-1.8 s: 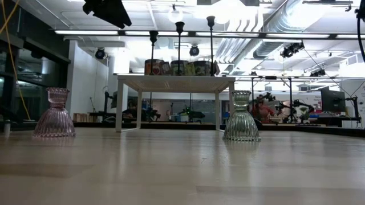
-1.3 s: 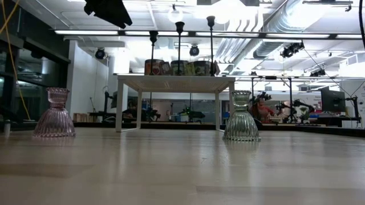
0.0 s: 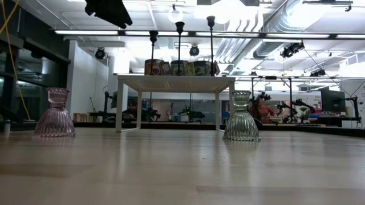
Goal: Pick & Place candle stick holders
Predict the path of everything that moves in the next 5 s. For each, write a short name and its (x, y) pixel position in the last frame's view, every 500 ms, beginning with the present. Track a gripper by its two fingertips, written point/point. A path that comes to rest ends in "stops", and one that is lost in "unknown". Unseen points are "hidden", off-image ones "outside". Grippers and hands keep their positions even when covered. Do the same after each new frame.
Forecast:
clear ribbed glass candle holder: hidden hidden hidden hidden hidden (364, 111) (330, 76) (285, 60) (246, 53) (230, 54) (212, 54)
robot's left gripper: (126, 27)/(131, 24) (126, 28)/(131, 24) (126, 27)/(132, 24) (127, 27)/(132, 23) (127, 27)/(132, 23) (126, 27)/(132, 23) (124, 22)/(129, 17) (121, 18)/(126, 12) stops
robot's right gripper: outside outside outside outside outside (358, 100)/(355, 103) (311, 69)/(310, 74) (255, 50)/(257, 55) (233, 45)/(236, 50) (220, 46)/(223, 51) (200, 49)/(204, 53)

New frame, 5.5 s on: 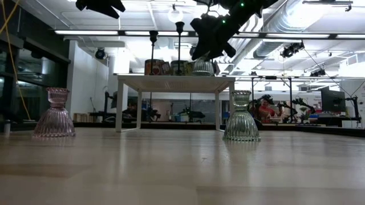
clear ribbed glass candle holder: (204, 59) (203, 62) (203, 63) (204, 63) (204, 63) (211, 62) stops
robot's right gripper: (193, 59)/(198, 61) (193, 62)/(198, 64) (192, 64)/(197, 66) (191, 64)/(198, 66) (194, 52)/(203, 56) (210, 39)/(217, 45) (217, 33)/(224, 38) (228, 58)/(235, 62) (229, 64)/(229, 64) (218, 71)/(218, 71) (217, 72)/(217, 72)

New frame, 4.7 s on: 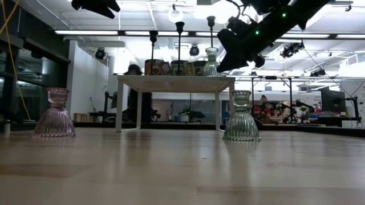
robot's right gripper: (218, 71)/(218, 71) (216, 71)/(216, 71) (215, 70)/(215, 70) (235, 60)/(235, 61) (264, 83)/(266, 85) (274, 119)/(271, 111) (255, 105)/(260, 106) (250, 103)/(255, 105) (233, 110)/(242, 112) (232, 107)/(237, 109) (233, 106)/(236, 107)

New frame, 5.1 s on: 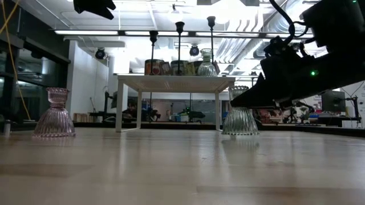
green ribbed glass candle holder: (240, 111) (208, 80) (198, 73) (187, 66) (177, 59) (177, 61) (178, 61) stops
robot's right gripper: (232, 105)/(235, 106) (203, 72)/(207, 75) (163, 46)/(168, 48) (168, 46)/(173, 48) (173, 54)/(178, 55) (173, 55)/(178, 57) (175, 56)/(181, 57) (176, 58)/(182, 59) (176, 58)/(183, 60) (174, 58)/(184, 60) (171, 54)/(184, 57)

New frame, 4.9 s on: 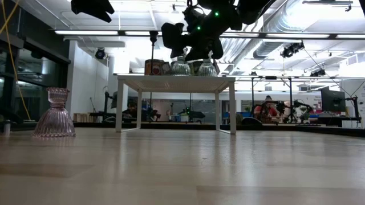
robot's right gripper: (172, 56)/(184, 59) (171, 52)/(183, 54) (172, 46)/(184, 48) (181, 22)/(193, 26) (181, 27)/(187, 29) (188, 52)/(188, 52) (179, 63)/(179, 63) (175, 65)/(175, 65) (176, 68)/(177, 68) (178, 69)/(178, 69) (179, 70)/(179, 70)

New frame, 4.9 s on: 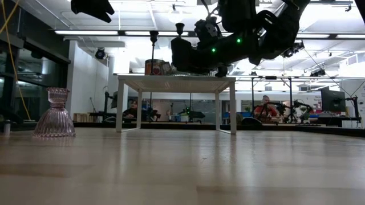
robot's left gripper: (111, 21)/(114, 14) (111, 21)/(114, 14) (111, 21)/(114, 14) (97, 31)/(100, 25) (72, 59)/(74, 54) (53, 71)/(54, 64) (48, 75)/(51, 68) (38, 93)/(46, 89) (46, 103)/(60, 105) (51, 108)/(73, 108) (57, 109)/(72, 109)
robot's right gripper: (179, 70)/(179, 70) (180, 71)/(180, 71) (181, 69)/(181, 69) (194, 38)/(197, 39) (231, 55)/(236, 57) (248, 60)/(251, 63) stops

